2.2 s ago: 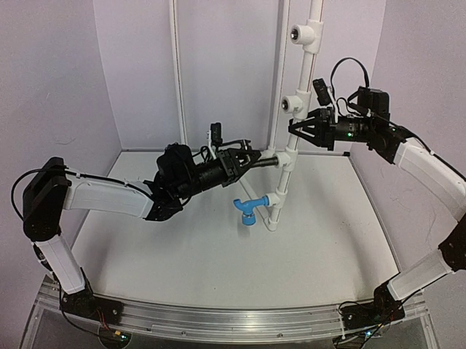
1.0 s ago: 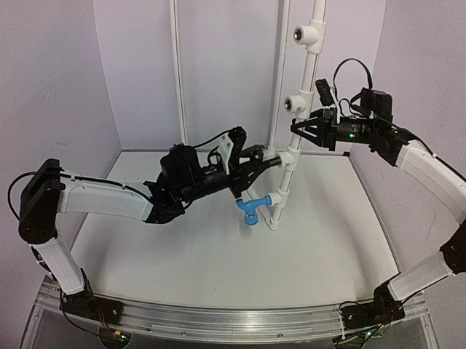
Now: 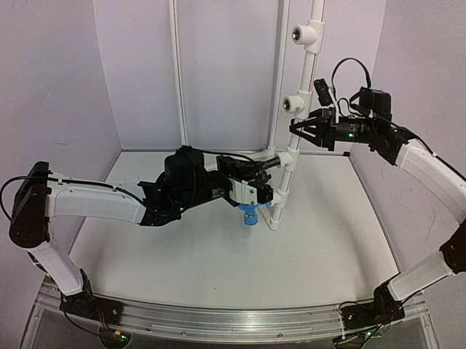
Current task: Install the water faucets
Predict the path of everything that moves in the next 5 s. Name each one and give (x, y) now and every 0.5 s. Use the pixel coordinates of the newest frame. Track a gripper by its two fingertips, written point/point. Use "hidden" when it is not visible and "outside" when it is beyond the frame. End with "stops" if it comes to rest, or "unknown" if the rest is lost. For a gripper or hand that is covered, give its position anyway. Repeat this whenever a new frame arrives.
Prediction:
dark metal lever faucet: (258, 170) (257, 174) (276, 232) (283, 255) (283, 255) (283, 255) (280, 255) (273, 253) (268, 253) (262, 254) (254, 261)
robot's left gripper: (260, 164)/(261, 174) (255, 161)/(255, 175) (245, 169)/(245, 172) (212, 171)/(227, 195) (206, 189)/(226, 207) (197, 182)/(220, 197) (188, 175)/(213, 188) (174, 164)/(200, 174) (169, 163)/(196, 172) (164, 161)/(190, 169) (159, 159)/(186, 166)
robot's right gripper: (290, 128)/(291, 124) (290, 129)/(291, 124) (290, 129)/(291, 124) (297, 141)/(303, 128) (338, 211)/(348, 189) (321, 258)/(323, 235) (295, 275)/(297, 256) (280, 273)/(281, 258) (279, 274)/(284, 247) (268, 275)/(275, 250) (255, 270)/(260, 252)

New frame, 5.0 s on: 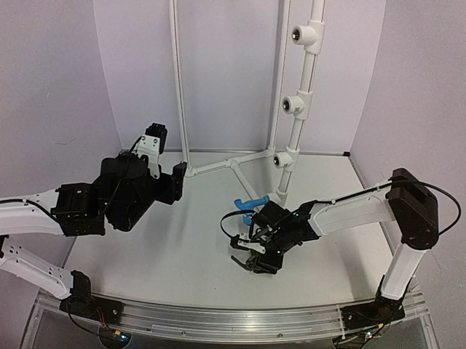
dark metal lever faucet: (253, 262) (255, 261) (257, 264) (253, 250) (253, 248) (259, 257) (261, 261) (259, 259) (249, 236) (230, 179) (245, 171)
robot's left gripper: (158, 159)/(184, 166) (156, 161)/(183, 167) (152, 161)/(181, 168) (178, 179)/(205, 189) (193, 187)/(209, 226) (219, 216)/(215, 258) (257, 250)/(248, 275) (263, 255)/(259, 268) (244, 226)/(248, 237) (221, 173)/(228, 174) (242, 172)/(246, 168)
robot's right gripper: (255, 271)/(260, 252) (270, 273)/(274, 258) (269, 264)/(269, 261) (256, 230)/(257, 226) (271, 257)/(270, 253) (272, 262)/(270, 259) (266, 262)/(264, 259) (270, 265)/(268, 262) (291, 212)/(286, 192) (307, 167)/(313, 142) (306, 152)/(310, 132)

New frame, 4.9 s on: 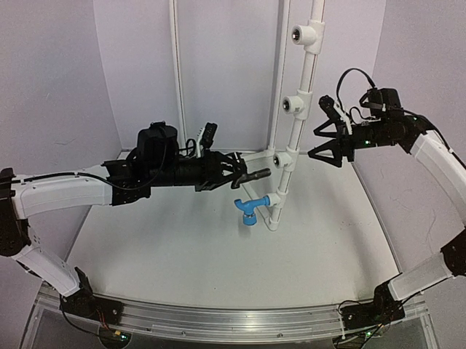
dark metal lever faucet: (245, 172) (248, 161) (250, 160) (249, 158) (249, 158) (249, 156) (249, 156) (251, 155) (253, 155) (254, 158) (254, 163)
robot's left gripper: (240, 172)/(245, 168) (245, 163)/(248, 158) (247, 161)/(250, 155) (248, 159)/(251, 153) (247, 157)/(248, 152) (248, 157)/(250, 153) (249, 156)/(252, 154) (250, 154)/(254, 155) (252, 154)/(256, 161) (253, 155)/(255, 165) (255, 157)/(254, 168)
robot's right gripper: (309, 153)/(314, 133) (299, 147)/(299, 131) (296, 142)/(294, 131) (293, 139)/(292, 132) (290, 133)/(290, 129) stops

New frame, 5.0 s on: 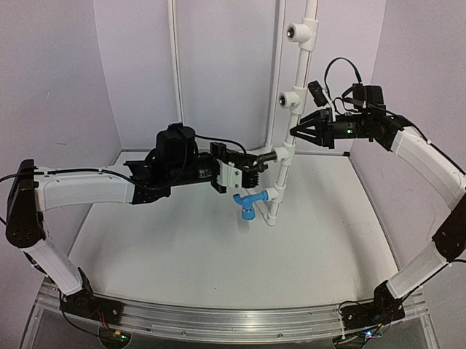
robot's left gripper: (255, 157)/(254, 168) (255, 160)/(252, 169) (249, 154)/(244, 171) (238, 152)/(232, 180) (199, 143)/(209, 181) (194, 159)/(216, 155) (229, 172)/(236, 152) (241, 169)/(245, 153) (249, 174)/(252, 162) (252, 172)/(254, 167) (250, 171)/(254, 169)
robot's right gripper: (290, 132)/(291, 128) (290, 131)/(291, 128) (289, 132)/(290, 128) (289, 132)/(290, 128) (289, 132)/(290, 128) (289, 132)/(290, 128) (288, 133)/(289, 129) (285, 139)/(286, 135) stops

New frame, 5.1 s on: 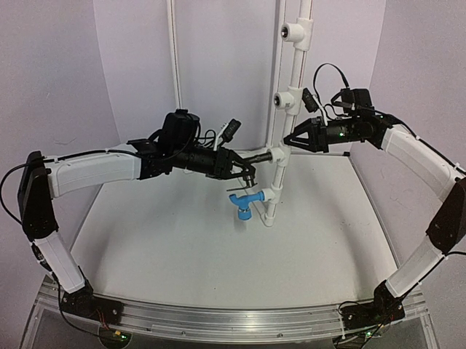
dark metal lever faucet: (247, 168) (244, 166) (243, 161) (240, 159) (240, 159) (240, 159) (239, 159) (235, 159) (232, 160) stops
white pipe frame with fittings: (268, 117) (268, 117) (268, 116) (266, 116) (267, 116) (266, 116) (265, 116) (262, 118) (260, 119) stops
robot's left gripper: (249, 171)/(253, 170) (246, 165)/(251, 173) (245, 152)/(247, 162) (227, 135)/(238, 172) (190, 163)/(213, 196) (175, 178)/(199, 170) (212, 187)/(220, 165) (232, 170)/(233, 151) (235, 162)/(236, 152) (227, 158)/(232, 155) (214, 146)/(228, 149)
robot's right gripper: (284, 141)/(284, 137) (284, 141)/(285, 137) (285, 139)/(286, 136) (282, 141)/(283, 137) (287, 143)/(288, 135) (287, 121)/(286, 110) (283, 115)/(278, 106) (276, 115)/(272, 109) (274, 118)/(272, 113) stops

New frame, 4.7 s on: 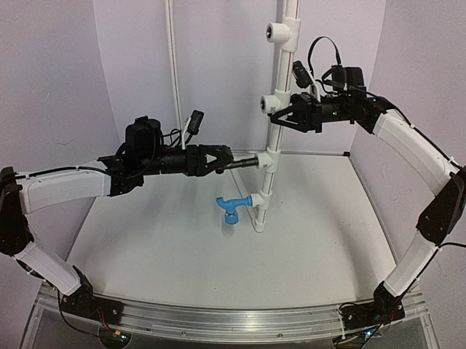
dark metal lever faucet: (230, 159) (231, 159) (231, 159) (231, 159) (231, 159) (232, 159) (232, 159) (232, 159) (233, 164) (234, 169) (234, 170)
robot's left gripper: (222, 158)/(230, 158) (205, 150)/(220, 150) (202, 131)/(210, 114) (223, 144)/(230, 126) (236, 142)/(240, 133) (239, 136)/(241, 130) (238, 137)/(243, 132) (229, 135)/(238, 129) (239, 143)/(244, 140) (244, 168)/(248, 168) (241, 169)/(247, 171)

